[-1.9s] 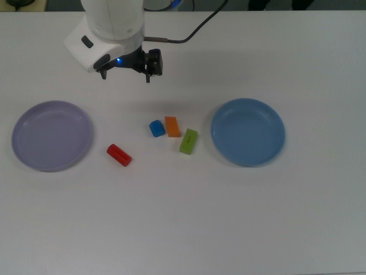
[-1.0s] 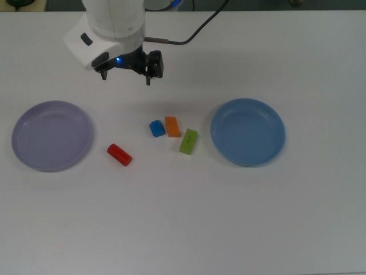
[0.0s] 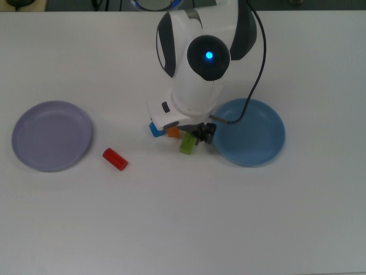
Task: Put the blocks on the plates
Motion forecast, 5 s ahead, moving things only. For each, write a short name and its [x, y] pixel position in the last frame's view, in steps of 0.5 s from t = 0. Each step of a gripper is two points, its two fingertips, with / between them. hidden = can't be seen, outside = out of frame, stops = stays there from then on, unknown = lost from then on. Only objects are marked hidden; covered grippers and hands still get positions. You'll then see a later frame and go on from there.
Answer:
green rectangular block: [189, 142] [189, 142] [186, 142] [192, 140] [223, 133] [239, 129] stops
gripper: [164, 129]/[196, 142] [169, 138]/[197, 149] [177, 143]/[188, 147] [178, 143]/[189, 148] [220, 134]/[232, 137] [232, 132]/[243, 135] [231, 131]/[248, 134] [201, 116]/[234, 125] [156, 121]/[188, 117] [158, 124]/[187, 121] [158, 125]/[183, 122]

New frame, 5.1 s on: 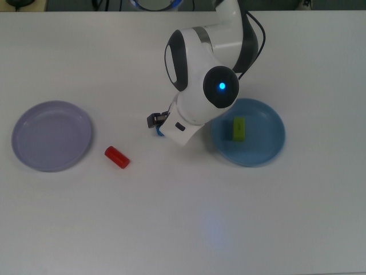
orange block: hidden hidden hidden hidden [194, 127] [250, 130] [251, 131] [253, 137] [254, 140] stops
blue cube: [162, 128] [162, 128] [121, 125] [112, 125] [112, 125] [112, 125] [112, 125] [112, 125] [112, 125] hidden hidden
gripper: [160, 125]/[181, 122] [163, 125]/[179, 123] [169, 126]/[186, 123] [168, 127]/[180, 125] [182, 127]/[195, 125] [247, 128]/[260, 127] [242, 130]/[253, 129] [235, 130]/[257, 129] [205, 122]/[239, 124] [130, 126]/[165, 134] [113, 150]/[146, 159]

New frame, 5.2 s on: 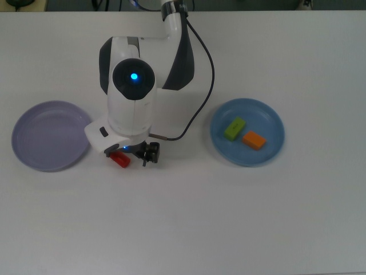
red cylinder: [118, 156] [118, 156] [118, 156] [118, 157] [115, 156] [86, 150] [58, 143] [51, 142] stops
gripper: [110, 155]/[143, 163] [103, 155]/[136, 164] [104, 156]/[134, 164] [107, 156]/[132, 162] [106, 156]/[130, 162] [78, 149]/[104, 157] [34, 135]/[59, 145] [38, 136]/[71, 148] [39, 131]/[73, 141] [84, 121]/[118, 113] [104, 124]/[135, 112]

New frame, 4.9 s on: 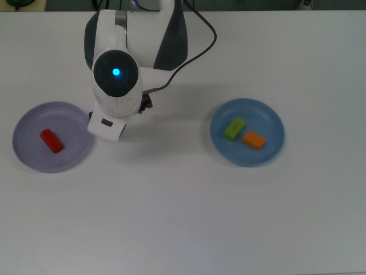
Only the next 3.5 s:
red cylinder: [52, 141] [54, 140] [52, 141] [53, 140] [53, 140] [53, 141] [51, 143] [43, 147]
gripper: [106, 123]/[137, 112] [100, 126]/[130, 115] [100, 126]/[125, 117] [106, 125]/[118, 120] [81, 117]/[95, 113] [57, 129]/[71, 127] [53, 132]/[76, 128] [42, 121]/[80, 118]

